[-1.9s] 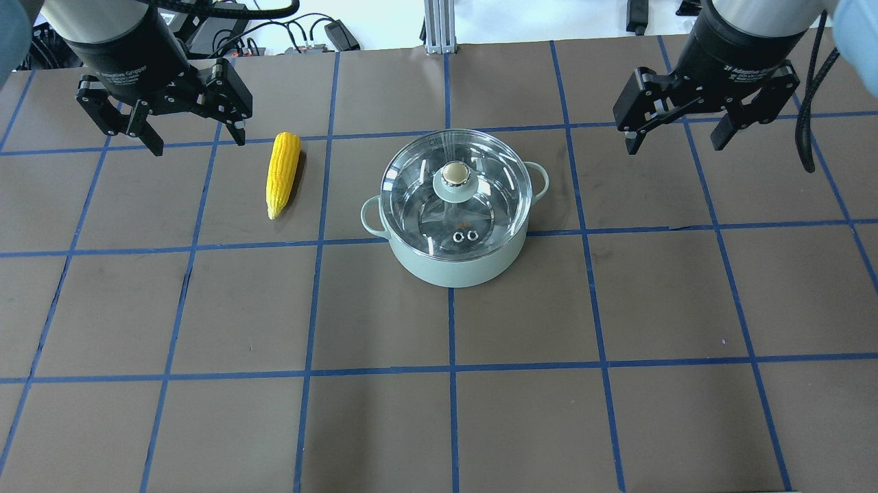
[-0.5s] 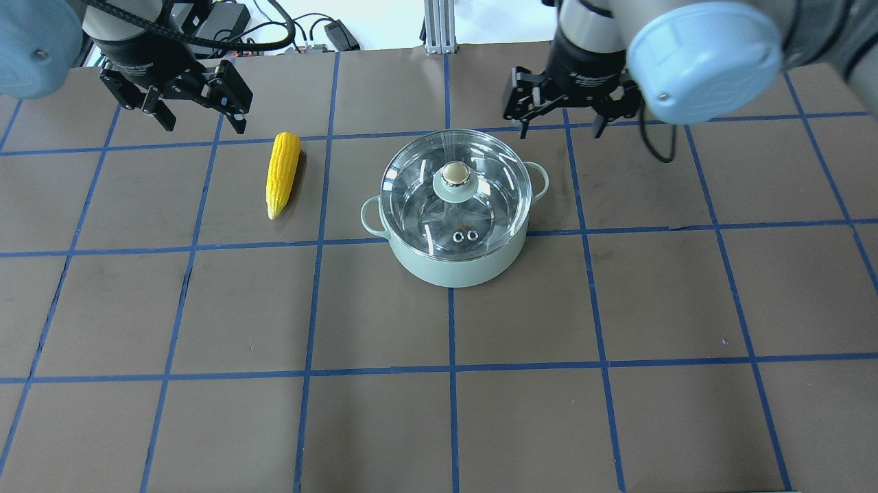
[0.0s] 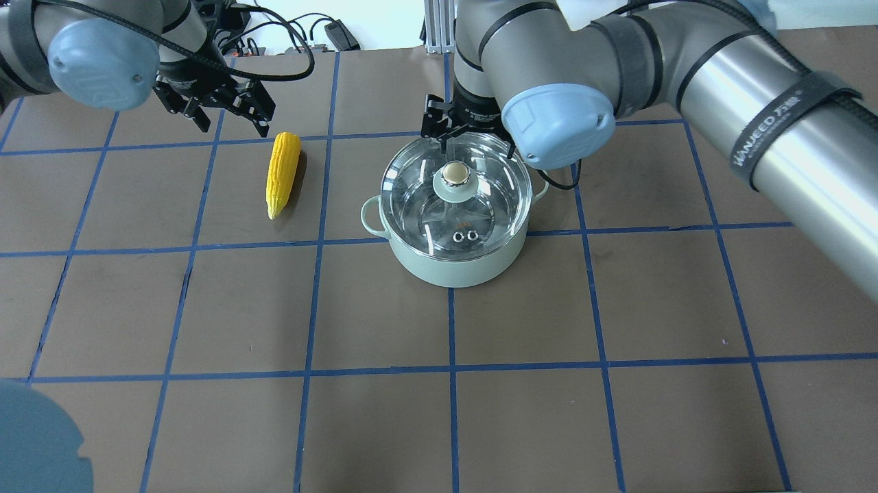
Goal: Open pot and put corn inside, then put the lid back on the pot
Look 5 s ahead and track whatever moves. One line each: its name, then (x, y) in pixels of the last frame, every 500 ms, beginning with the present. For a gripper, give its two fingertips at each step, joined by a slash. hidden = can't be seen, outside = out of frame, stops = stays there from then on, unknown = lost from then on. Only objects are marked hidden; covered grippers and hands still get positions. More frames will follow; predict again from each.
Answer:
yellow corn cob: (283, 174) (283, 174) (283, 174) (283, 174) (278, 173) (265, 165) (275, 157) (339, 165) (415, 191) (443, 197) (451, 197)
glass pot lid: (456, 194) (456, 194) (456, 194) (456, 194) (457, 194) (459, 188) (495, 166) (583, 157) (609, 162) (627, 162) (636, 162)
robot's left gripper: (206, 126)/(261, 130) (234, 146)/(280, 150) (258, 160)/(299, 162) (265, 168)/(304, 170) (273, 171)/(293, 171) (257, 162)/(279, 160) (263, 150)/(281, 147) (338, 151)/(358, 149) (405, 178)/(426, 178) (444, 180)/(464, 180) (452, 185)/(470, 186)
robot's right gripper: (452, 150)/(512, 155) (427, 174)/(484, 178) (434, 181)/(477, 183) (438, 182)/(475, 184) (441, 183)/(474, 184) (442, 177)/(472, 178) (476, 147)/(510, 149) (575, 136)/(614, 135) (589, 141)/(629, 139) (619, 139)/(660, 136) (629, 140)/(670, 137)

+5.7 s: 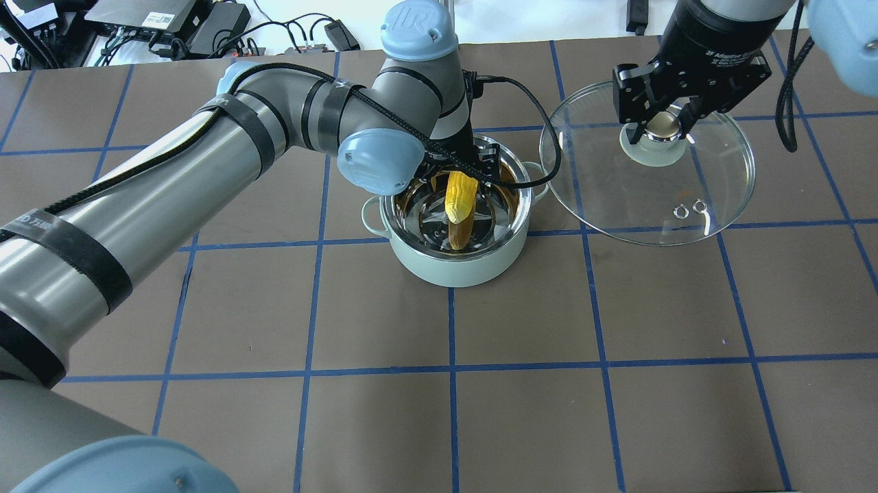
glass pot lid: (648, 163) (646, 167) (641, 168) (610, 162) (543, 160) (500, 167) (472, 179) (452, 189) stops
robot's left gripper: (440, 188)/(478, 189) (396, 173)/(451, 175) (322, 141)/(381, 141) (230, 126)/(294, 120) (208, 120)/(275, 118) stops
robot's right gripper: (631, 141)/(672, 137) (631, 145)/(672, 141) (629, 147)/(669, 143) (605, 145)/(645, 141) (540, 135)/(577, 132) (463, 145)/(497, 144) (431, 163)/(462, 163) (435, 174)/(465, 174) (440, 187)/(470, 185) stops

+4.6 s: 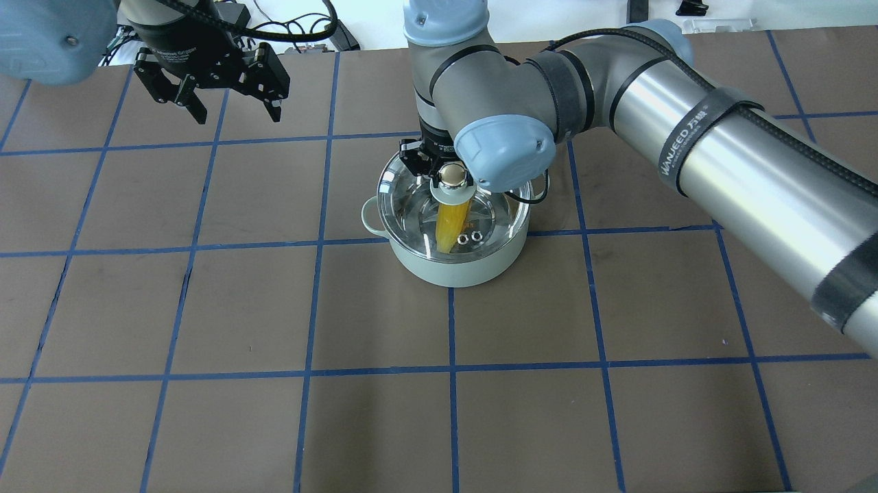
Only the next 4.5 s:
robot's left gripper: (208, 119)/(275, 116) (208, 120)/(277, 118) (212, 124)/(280, 123) (212, 132)/(280, 131) stops
robot's right gripper: (438, 187)/(468, 185) (440, 186)/(470, 184) (441, 185)/(471, 182) (439, 178)/(469, 176) (440, 179)/(470, 177) (440, 182)/(470, 179) (440, 185)/(470, 182) (431, 182)/(481, 178) (453, 160)/(515, 157) (565, 144)/(642, 143)

